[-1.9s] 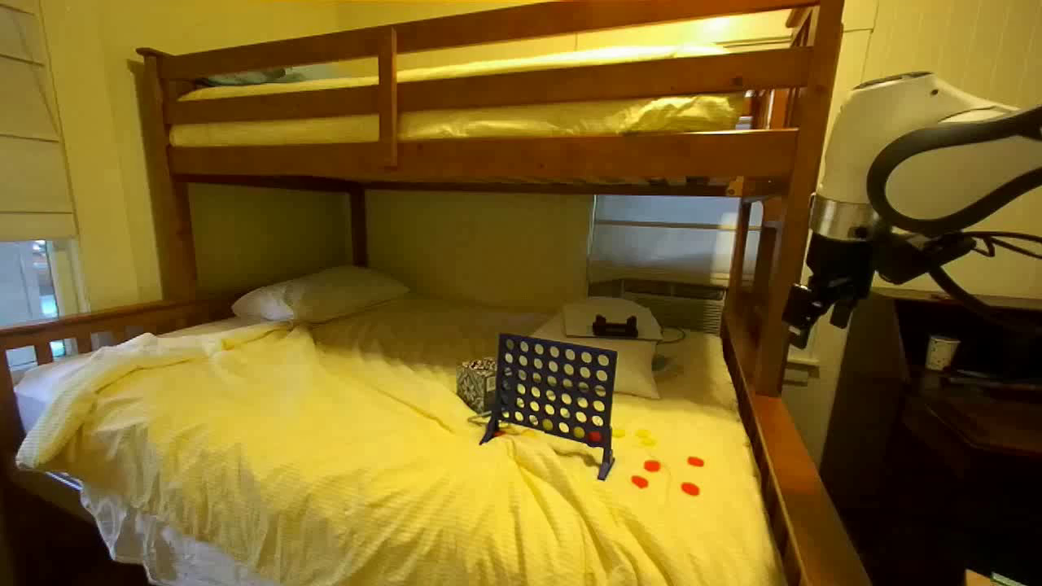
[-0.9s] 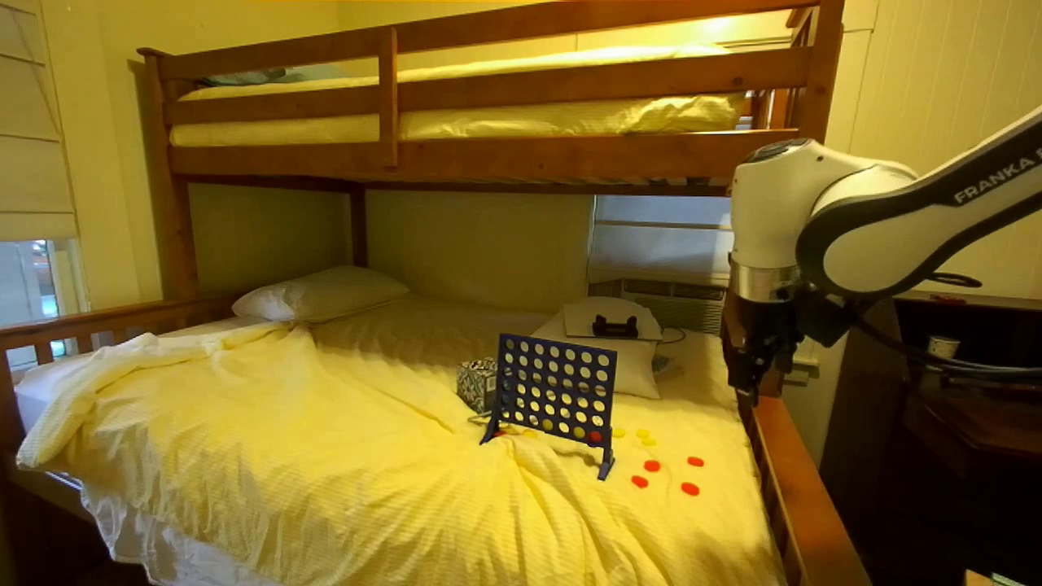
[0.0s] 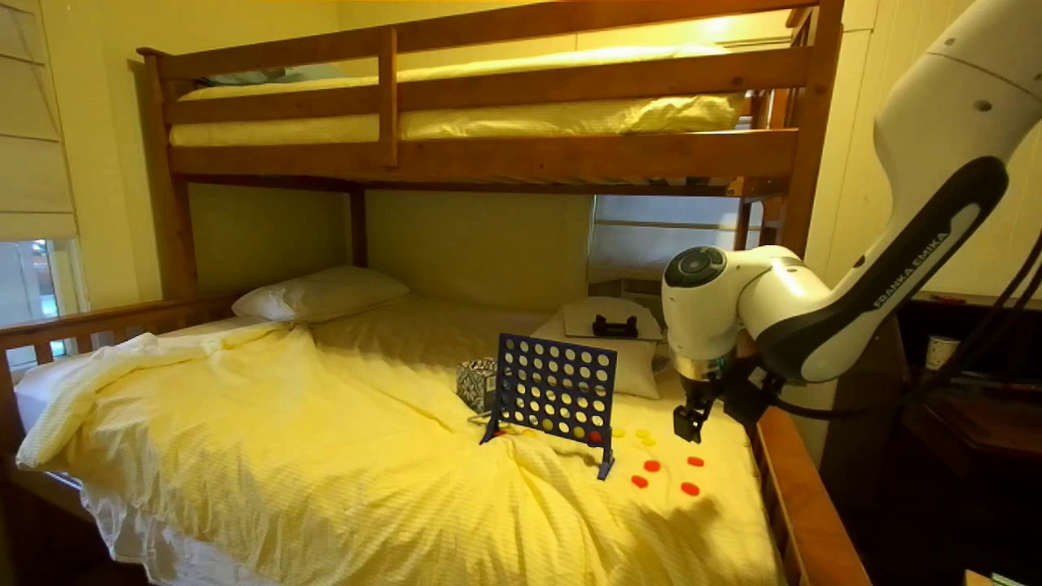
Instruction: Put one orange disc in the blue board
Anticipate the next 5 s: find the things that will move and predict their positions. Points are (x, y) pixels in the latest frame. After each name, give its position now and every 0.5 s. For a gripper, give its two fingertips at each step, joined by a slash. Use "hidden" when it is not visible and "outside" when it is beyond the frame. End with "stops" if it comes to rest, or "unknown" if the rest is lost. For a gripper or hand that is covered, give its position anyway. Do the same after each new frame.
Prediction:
gripper: (721, 401)/(694, 437) (712, 409)/(685, 445) (683, 435)/(660, 474) (660, 450)/(636, 489) (650, 457)/(627, 496) (646, 459)/(625, 499) (638, 470)/(625, 495) (630, 484)/(627, 488) (629, 486)/(628, 486) (632, 478)/(627, 489) (642, 460)/(627, 492)

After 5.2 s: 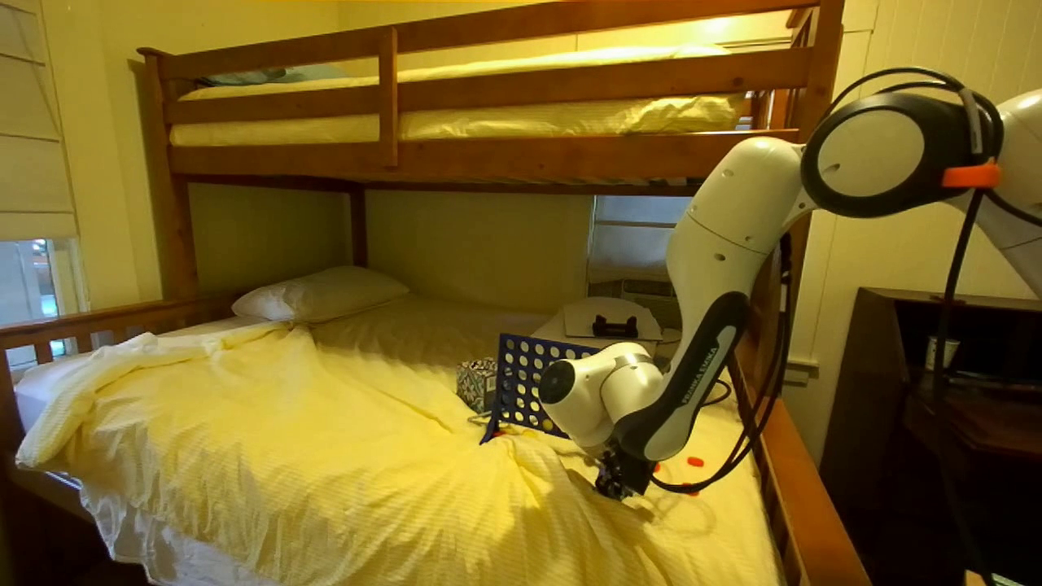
gripper: (645, 454)/(627, 492) (644, 456)/(628, 493) (639, 475)/(631, 492) (642, 472)/(633, 493) (648, 460)/(633, 494) (650, 466)/(635, 496) (650, 473)/(638, 496) (647, 484)/(642, 493) (654, 468)/(640, 495) stops

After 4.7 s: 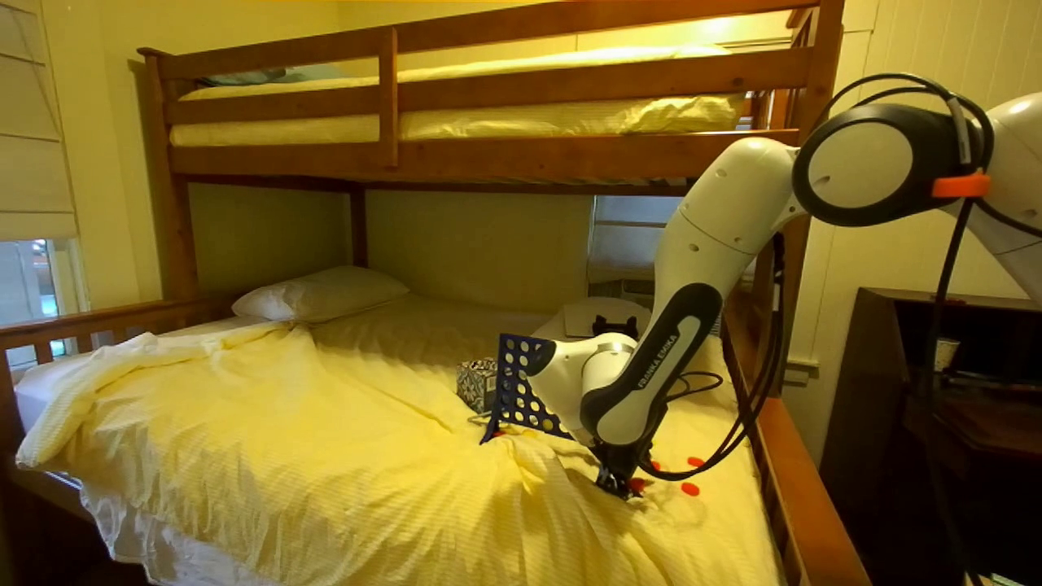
gripper: (651, 470)/(638, 495) (653, 461)/(635, 496) (647, 467)/(633, 496) (644, 469)/(631, 496) (637, 473)/(628, 492) (635, 473)/(626, 493) (634, 474)/(626, 494) (632, 479)/(626, 494) (627, 488)/(627, 490) (625, 486)/(624, 487) (628, 475)/(627, 477)

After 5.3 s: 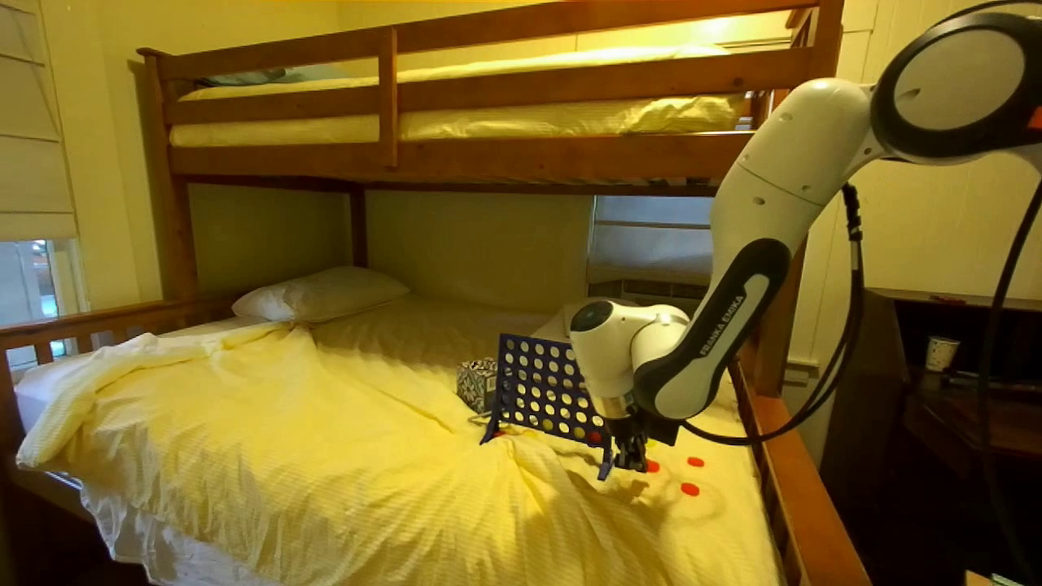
orange disc: (640, 466) (667, 444) (674, 426) (675, 409) (674, 390) (674, 386) (674, 380) (680, 360) (675, 346) (673, 339) (669, 338)
gripper: (641, 467)/(640, 468) (667, 444)/(667, 445) (674, 426)/(674, 428) (676, 411)/(676, 412) (674, 390)/(675, 391) (674, 390)/(675, 390) (677, 385)/(677, 386) (687, 358)/(687, 358) (680, 342)/(680, 342) stops

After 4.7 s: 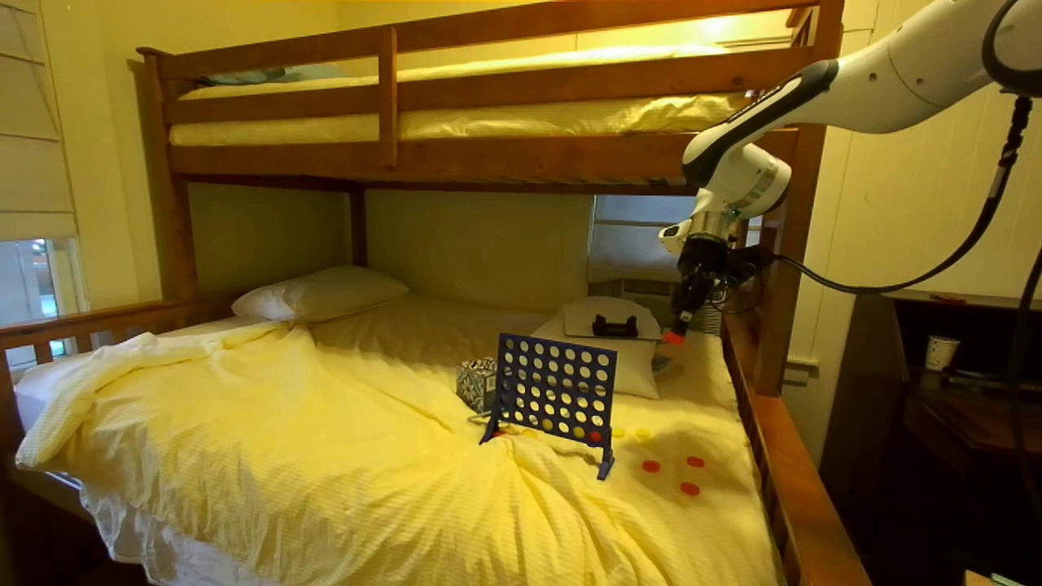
orange disc: (674, 339) (665, 337) (653, 337) (642, 337) (632, 337) (632, 337) (635, 335) (634, 334) (631, 335) stops
gripper: (681, 337)/(681, 336) (671, 334)/(672, 334) (658, 331)/(658, 330) (647, 332)/(648, 331) (637, 336)/(637, 335) (636, 336)/(637, 335) (643, 333)/(644, 332) (643, 330)/(643, 329) (637, 334)/(638, 333) (634, 333)/(635, 333) (628, 334)/(629, 333)

